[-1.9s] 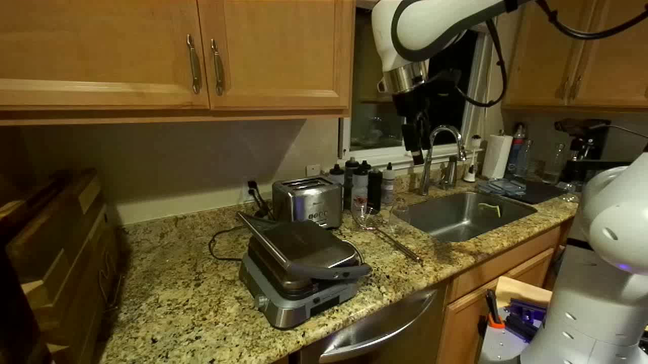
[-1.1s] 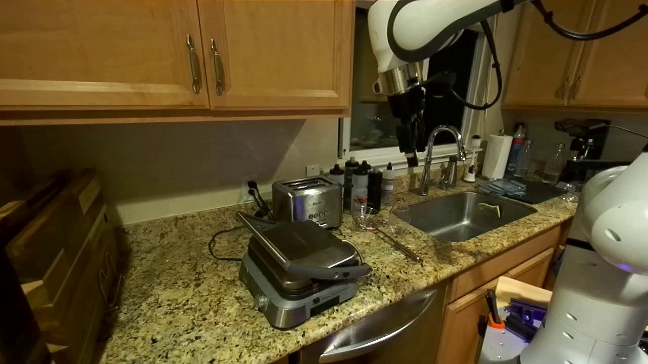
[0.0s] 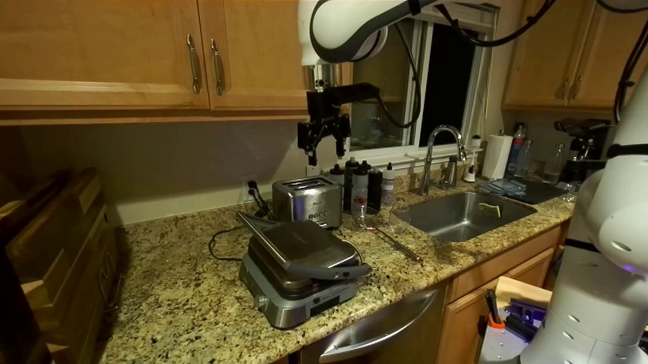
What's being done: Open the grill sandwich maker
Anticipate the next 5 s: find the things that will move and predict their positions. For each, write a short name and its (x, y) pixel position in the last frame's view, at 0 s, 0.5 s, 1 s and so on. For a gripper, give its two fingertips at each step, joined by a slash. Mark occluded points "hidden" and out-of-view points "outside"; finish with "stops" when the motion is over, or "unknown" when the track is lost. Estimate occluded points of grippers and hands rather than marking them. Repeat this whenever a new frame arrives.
gripper: (339, 155)/(314, 163) (329, 164)/(303, 172) (304, 193)/(274, 201) (288, 206)/(256, 215) (284, 213)/(252, 224) (272, 232)/(240, 244) (269, 242)/(241, 253) (265, 246)/(253, 251) (262, 249)/(260, 250) (264, 245)/(261, 246) (270, 231)/(268, 232)

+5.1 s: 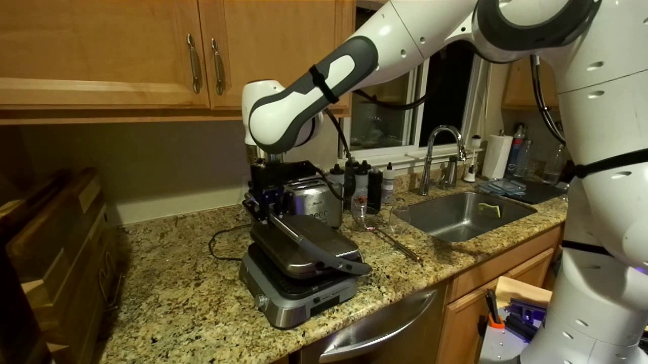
silver grill sandwich maker: (302, 265) (303, 261) (303, 261) (303, 260) (307, 253) (313, 249) (318, 249) (322, 249) stops
gripper: (272, 228)/(270, 229) (279, 218)/(276, 218) (279, 216)/(277, 217) (281, 214)/(279, 214) (310, 187)/(308, 188) (344, 178)/(342, 179) (359, 181)/(357, 181) (371, 186)/(369, 187) (376, 191)/(374, 192) (378, 192)/(370, 194) (384, 178)/(367, 188)

